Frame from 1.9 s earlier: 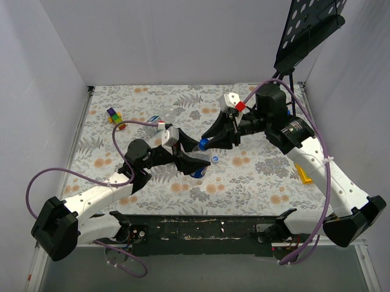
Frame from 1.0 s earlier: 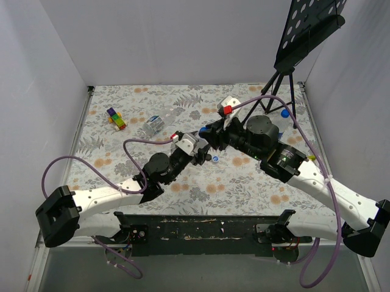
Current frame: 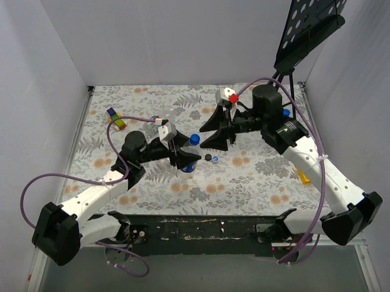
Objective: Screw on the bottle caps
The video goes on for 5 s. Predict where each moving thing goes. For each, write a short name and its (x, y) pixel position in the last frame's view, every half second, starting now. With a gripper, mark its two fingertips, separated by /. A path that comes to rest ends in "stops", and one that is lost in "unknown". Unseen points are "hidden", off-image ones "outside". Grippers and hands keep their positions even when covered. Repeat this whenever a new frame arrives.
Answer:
blue-labelled Pepsi bottle: (190, 157) (190, 158) (189, 159) (178, 150) (167, 141) (181, 149) (186, 161) (186, 163) (177, 148) (175, 147) (186, 159)
blue bottle cap: (194, 139) (193, 141) (193, 142) (180, 134) (168, 126) (184, 135) (191, 146) (191, 147) (176, 132) (175, 132) (186, 143)
robot's left gripper: (198, 144)/(202, 156) (197, 146)/(200, 159) (197, 145)/(200, 159) (180, 138)/(189, 149) (164, 127)/(177, 135) (186, 139)/(194, 152) (196, 150)/(199, 165) (195, 149)/(198, 163) (176, 134)/(187, 144) (174, 130)/(185, 140) (193, 147)/(197, 160)
robot's right gripper: (199, 145)/(199, 130) (196, 145)/(194, 131) (192, 144)/(190, 137) (179, 140)/(181, 135) (178, 142)/(188, 132) (195, 141)/(194, 124) (192, 154)/(187, 138) (188, 152)/(186, 144) (171, 136)/(176, 131) (173, 136)/(184, 125) (190, 142)/(190, 126)

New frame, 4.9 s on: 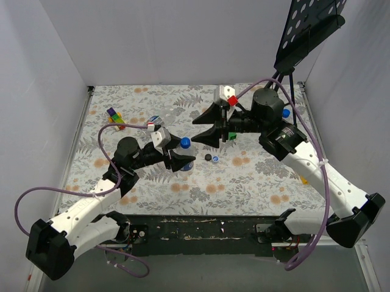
blue-labelled Pepsi bottle: (185, 158) (188, 163) (190, 167) (184, 157) (181, 153) (184, 158) (187, 162) (188, 164) (187, 164) (181, 154) (177, 148)
blue bottle cap: (185, 142) (188, 148) (189, 152) (183, 142) (181, 137) (183, 142) (186, 147) (187, 149) (186, 149) (177, 140) (173, 135)
robot's left gripper: (190, 143)/(196, 156) (196, 153)/(198, 168) (197, 154)/(197, 168) (193, 147)/(196, 161) (179, 136)/(189, 146) (183, 134)/(191, 143) (194, 149)/(196, 163) (195, 152)/(196, 166) (195, 152)/(195, 166) (186, 139)/(192, 152) (175, 136)/(185, 145)
robot's right gripper: (191, 138)/(192, 122) (190, 154)/(187, 140) (188, 156)/(184, 145) (182, 150)/(182, 144) (175, 136)/(180, 132) (189, 133)/(198, 118) (190, 152)/(188, 135) (190, 154)/(186, 142) (186, 151)/(185, 146) (177, 144)/(178, 139) (176, 143)/(180, 140)

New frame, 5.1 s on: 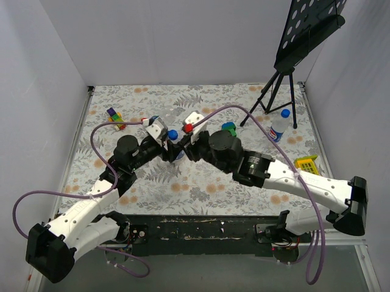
blue-labelled Pepsi bottle: (176, 148) (190, 164) (191, 167) (190, 165) (188, 160) (186, 155) (187, 156) (188, 157) (189, 162) (200, 157) (234, 144)
blue bottle cap: (173, 134) (185, 150) (186, 153) (185, 151) (184, 147) (183, 141) (183, 142) (183, 143) (184, 146) (195, 141) (225, 127)
robot's left gripper: (176, 134)/(186, 144) (195, 152)/(197, 165) (197, 156)/(197, 170) (196, 156)/(197, 170) (190, 144)/(195, 156) (188, 141)/(195, 153) (184, 138)/(192, 148) (189, 142)/(195, 154) (194, 149)/(196, 163) (193, 148)/(196, 162) (173, 125)/(190, 141)
robot's right gripper: (178, 142)/(184, 136) (190, 146)/(191, 130) (188, 160)/(184, 146) (183, 155)/(182, 150) (181, 145)/(183, 140) (182, 141)/(185, 137) (181, 138)/(185, 134) (192, 130)/(202, 116) (182, 154)/(186, 138) (183, 150)/(185, 144) (233, 130)/(238, 126)

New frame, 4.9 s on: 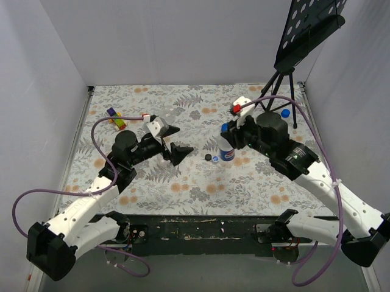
blue-labelled Pepsi bottle: (226, 145) (271, 141) (276, 144) (275, 144) (277, 145) (278, 147) stops
blue bottle cap: (225, 127) hidden hidden hidden hidden hidden hidden (288, 134) (288, 134) (288, 134) hidden
robot's left gripper: (179, 129)/(193, 147) (131, 118)/(154, 116) (126, 117)/(149, 113) (126, 116)/(149, 113) (126, 117)/(150, 113) (133, 120)/(156, 118) (157, 128)/(177, 137) (166, 142)/(182, 153) (169, 151)/(179, 162) (169, 156)/(176, 164) (173, 147)/(181, 157)
robot's right gripper: (223, 132)/(228, 128) (280, 124)/(286, 124) (282, 130)/(289, 130) (280, 130)/(286, 130) (274, 130)/(291, 130) (278, 123)/(298, 124) (277, 127)/(299, 125) (274, 136)/(295, 132) (271, 141)/(293, 136) (269, 142)/(291, 136) (255, 141)/(273, 130)

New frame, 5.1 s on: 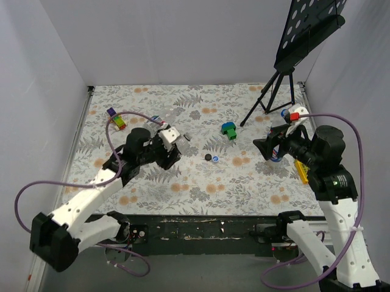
clear bottle with black label: (176, 147) (163, 157) (152, 155) (143, 146) (142, 144) (145, 144) (146, 144) (148, 144) (156, 149) (166, 159) (171, 165)
black bottle cap: (208, 157) (208, 157) (208, 157) (208, 157) (208, 157) (208, 157) (208, 157) (208, 157) hidden hidden (180, 156)
robot's left gripper: (172, 148)/(180, 158) (168, 151)/(176, 163) (152, 143)/(164, 153) (142, 137)/(155, 144) (143, 137)/(155, 145) (146, 138)/(158, 146) (147, 138)/(158, 146) (148, 138)/(160, 147) (156, 143)/(166, 153) (168, 152)/(175, 164) (172, 158)/(178, 171)
robot's right gripper: (254, 139)/(270, 128) (214, 148)/(225, 136) (205, 159)/(213, 151) (204, 157)/(211, 151) (205, 158)/(211, 153) (205, 158)/(210, 154) (205, 158)/(210, 154) (206, 159)/(210, 155) (203, 143)/(207, 138) (192, 149)/(194, 142) (183, 159)/(183, 151)

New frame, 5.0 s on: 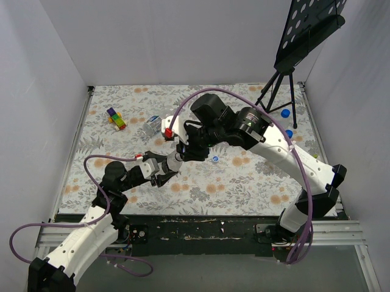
clear bottle with black label: (171, 165) (171, 166) (172, 167) (176, 168) (177, 162) (176, 156) (177, 153) (177, 150) (178, 146) (175, 142) (171, 137)
black bottle cap: (180, 156) (179, 158) (179, 159) hidden (186, 148) (186, 146) (186, 142) (186, 138) (185, 133) (181, 128) (175, 122)
robot's left gripper: (172, 158)/(178, 171) (173, 159)/(179, 172) (174, 161)/(179, 174) (177, 165)/(181, 178) (180, 160)/(184, 172) (177, 151)/(184, 162) (178, 149)/(185, 160) (178, 141)/(186, 152) (178, 139)/(187, 149) (170, 133)/(179, 142) (169, 133)/(178, 142)
robot's right gripper: (183, 159)/(183, 151) (181, 160)/(181, 152) (181, 161)/(180, 154) (183, 166)/(181, 158) (187, 158)/(186, 151) (185, 148)/(189, 144) (186, 145)/(191, 143) (185, 135)/(190, 132) (185, 131)/(190, 129) (179, 121)/(192, 114) (180, 116)/(192, 109)

